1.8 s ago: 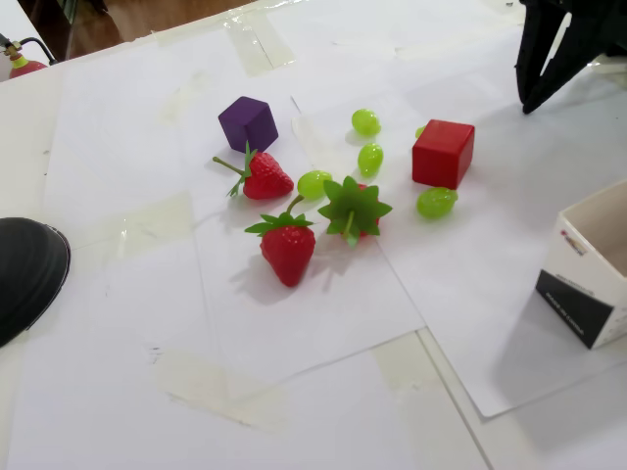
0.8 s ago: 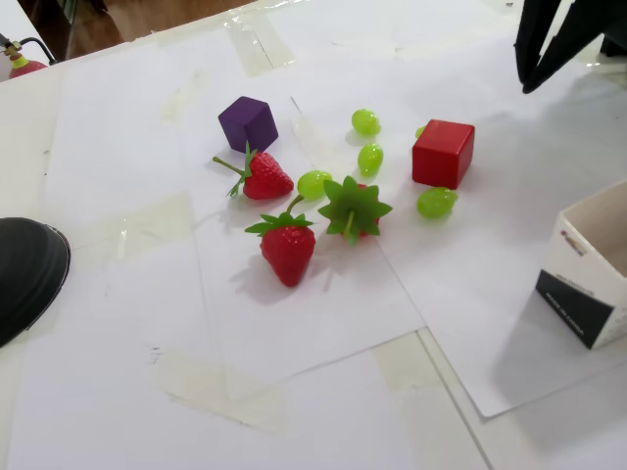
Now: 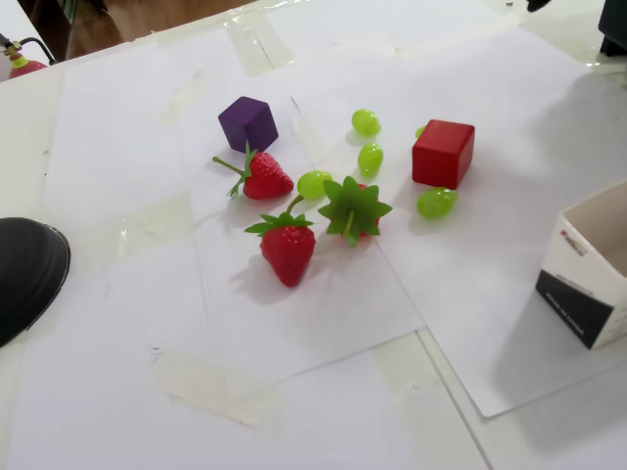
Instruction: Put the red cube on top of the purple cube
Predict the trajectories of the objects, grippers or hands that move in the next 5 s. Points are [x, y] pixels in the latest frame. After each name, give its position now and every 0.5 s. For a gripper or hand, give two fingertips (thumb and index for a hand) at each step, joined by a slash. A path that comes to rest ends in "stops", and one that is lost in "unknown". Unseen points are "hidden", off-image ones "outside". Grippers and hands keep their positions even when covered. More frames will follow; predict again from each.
red cube: [443, 154] [443, 154] [443, 154] [443, 154] [443, 154] [443, 154] [443, 154] [446, 156] [458, 159] [447, 147] [430, 84]
black robot gripper: [528, 4]/[531, 12] [504, 5]/[510, 14] [481, 7]/[489, 16] [456, 27]/[478, 39] [429, 76]/[481, 92] [407, 120]/[483, 139] [403, 142]/[480, 161] [411, 161]/[491, 178] [427, 166]/[487, 179] [415, 154]/[471, 166] [398, 94]/[458, 108]

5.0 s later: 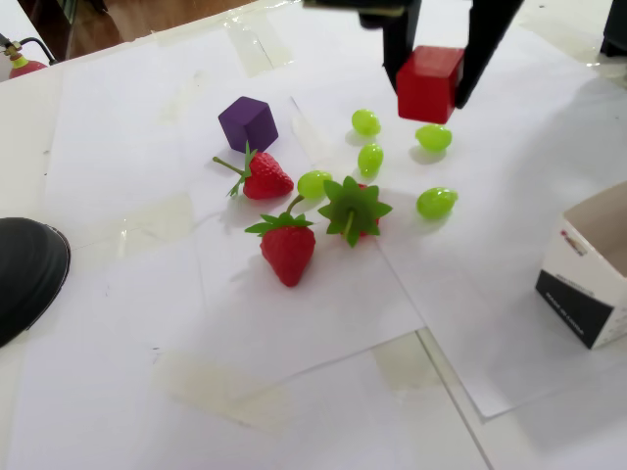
red cube: [430, 84] [395, 6] hidden [260, 1] [240, 18] [244, 52] [246, 80] [242, 83] [236, 82] [235, 88] [233, 92]
black robot gripper: [398, 94]/[458, 108] [365, 10]/[431, 26] outside [239, 0]/[291, 16] [217, 12]/[268, 43] [221, 47]/[272, 76] [223, 75]/[274, 103] [219, 78]/[267, 107] [214, 76]/[260, 106] [212, 81]/[259, 113] [195, 84]/[262, 117]

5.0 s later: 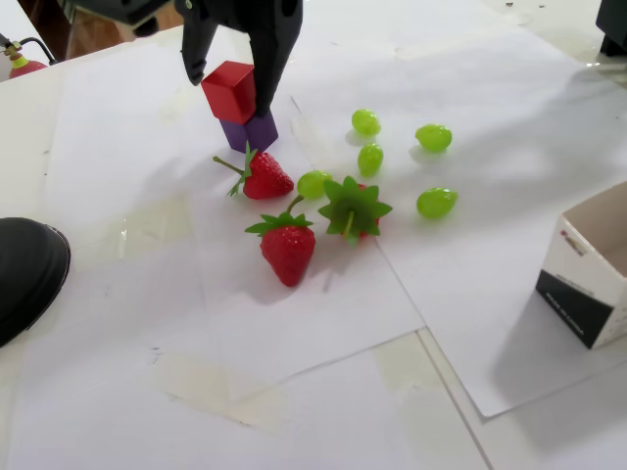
red cube: [233, 92] [233, 92] [233, 92] [233, 92] [233, 92] [233, 92] [233, 92] [233, 92] [242, 85] [285, 48] [328, 12]
purple cube: [248, 125] [248, 125] [248, 125] [248, 125] [248, 125] [248, 125] [248, 125] [248, 125] [255, 127] [293, 133] [331, 140]
black robot gripper: [195, 84]/[262, 117] [194, 73]/[274, 117] [189, 53]/[277, 106] [178, 18]/[266, 68] outside outside outside [490, 55]/[495, 62] [521, 102]/[525, 110] [522, 107]/[527, 115] [524, 112]/[529, 120]

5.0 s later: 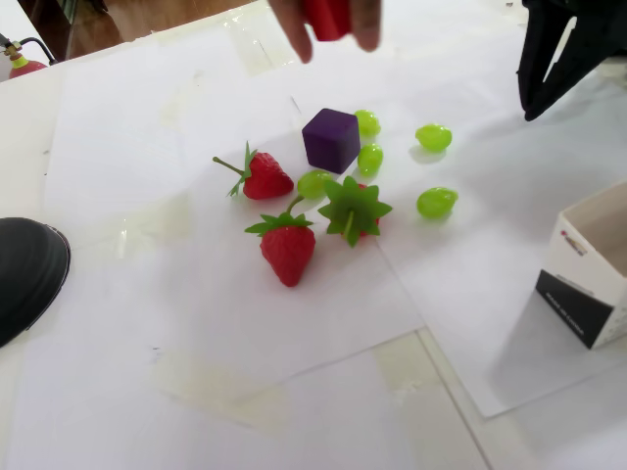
red cube: [328, 12] [394, 74] hidden [408, 86] stops
purple cube: [331, 140] [330, 139] [460, 155] [497, 166] stops
green grape: [369, 160] [366, 160] [381, 162] [416, 168] [409, 165] stops
green grape: [437, 203] [437, 203] [437, 203] [421, 198] [424, 211] [450, 229] [482, 248] [513, 267] [519, 270] stops
black robot gripper: [524, 112]/[529, 120] [519, 112]/[524, 120] [522, 113]/[527, 121] [529, 114]/[534, 122] outside outside outside [377, 53]/[436, 69] [378, 73]/[435, 88] [380, 86]/[434, 102] [385, 93]/[432, 108]
human hand: [369, 48]/[306, 61] [360, 125]/[306, 130] [498, 147]/[430, 158] outside outside outside outside outside outside outside outside

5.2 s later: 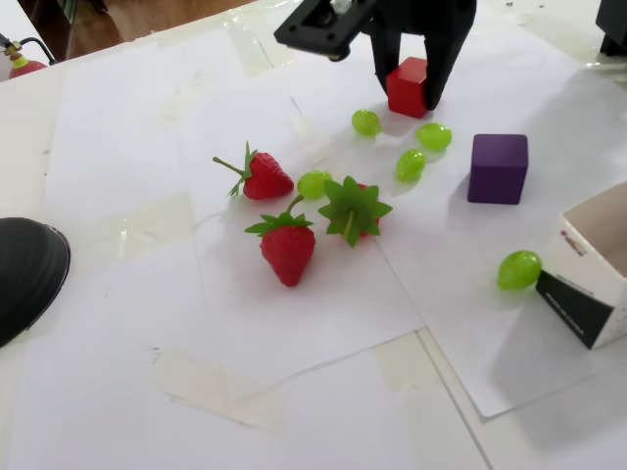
red cube: [411, 87] [429, 23] [483, 33] [503, 81] [508, 116] [511, 127] [507, 129] stops
black robot gripper: [388, 95]/[431, 110] [406, 38]/[457, 46] [449, 60]/[515, 60] [463, 108]/[534, 108] [468, 141]/[538, 141] [471, 151]/[541, 151] [460, 151]/[540, 154] [426, 136]/[547, 145] [428, 116]/[552, 121] outside [507, 13]/[523, 22]

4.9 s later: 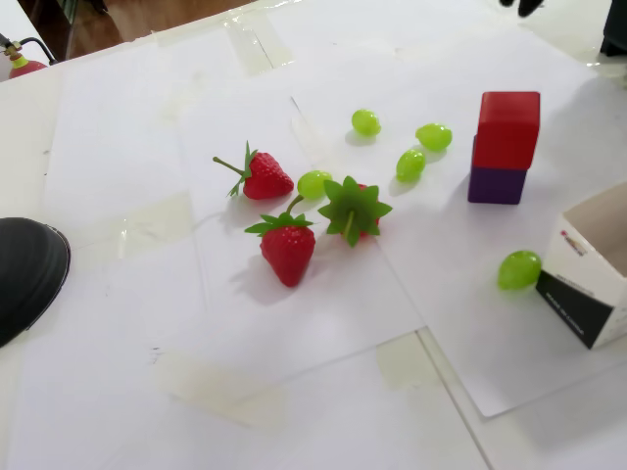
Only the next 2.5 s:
black robot gripper: [506, 6]/[523, 16] [509, 39]/[522, 48] [512, 72]/[521, 81] [515, 106]/[520, 114] stops

